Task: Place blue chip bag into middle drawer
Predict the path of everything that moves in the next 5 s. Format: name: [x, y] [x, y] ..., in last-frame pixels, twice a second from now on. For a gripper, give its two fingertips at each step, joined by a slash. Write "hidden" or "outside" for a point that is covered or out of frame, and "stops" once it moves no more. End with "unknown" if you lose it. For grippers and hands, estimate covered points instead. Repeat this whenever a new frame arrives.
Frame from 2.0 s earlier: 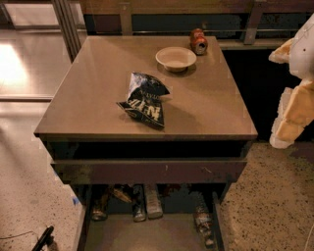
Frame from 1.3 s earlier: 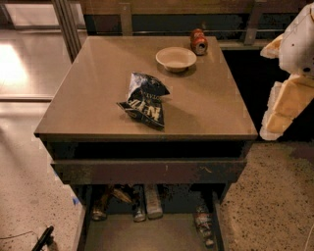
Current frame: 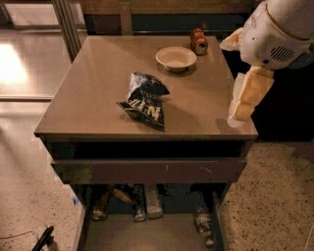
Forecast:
robot gripper: [234, 124]/[222, 47] [230, 121]/[218, 45] [213, 111]/[204, 41] [208, 109]/[197, 39] [204, 107]/[193, 40] [198, 107]/[191, 40] [195, 108]/[190, 42] [193, 107]/[188, 41] [183, 102]/[179, 40] [171, 98]/[166, 38] [163, 100]/[158, 42]

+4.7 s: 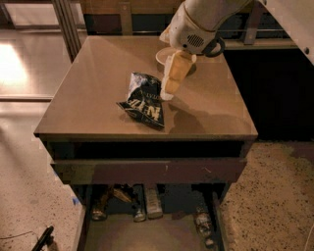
blue chip bag: [145, 101] [145, 101] [145, 100] [145, 100] [145, 100] [144, 102] [144, 104] [143, 105] [142, 106] [141, 106] [146, 101]
robot gripper: [166, 97]/[161, 38] [162, 101]/[157, 44] [151, 111]/[145, 58] [141, 118]/[136, 69] [142, 113]/[140, 67] [141, 116]/[139, 74] [140, 119]/[137, 81] [139, 120]/[137, 89] [138, 117]/[137, 98] [138, 115]/[137, 103] [142, 110]/[142, 98]

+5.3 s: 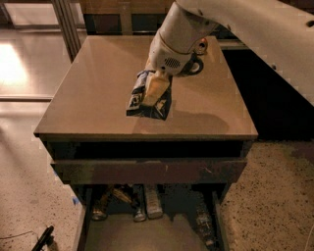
blue chip bag: [151, 96] [167, 95] [191, 109] [208, 125] [210, 138] [212, 151] [216, 168] [212, 180] [201, 217] [195, 226] [190, 227]
robot gripper: [146, 105]/[146, 93] [161, 104]/[160, 92] [185, 117]/[183, 106] [201, 133]/[199, 122] [204, 147]/[202, 135] [206, 160]/[204, 148] [209, 176]/[207, 164] [205, 188]/[203, 176] [195, 221]/[193, 210] [191, 233]/[189, 222] [185, 234]/[183, 223]

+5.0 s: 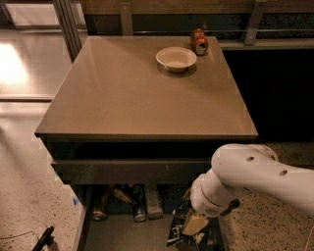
blue chip bag: [190, 227] [176, 229] [171, 230] [171, 235] [173, 239] [173, 240] [176, 245] [175, 246] [175, 246] [174, 245] [173, 242]
robot gripper: [185, 234]/[183, 223] [171, 235]/[170, 225] [166, 237]/[165, 226] [168, 240]/[167, 230] [169, 244]/[168, 234] [170, 245]/[169, 236] [173, 249]/[172, 242] [172, 249]/[171, 243] [172, 249]/[171, 243] [173, 249]/[171, 239] [177, 249]/[173, 226]

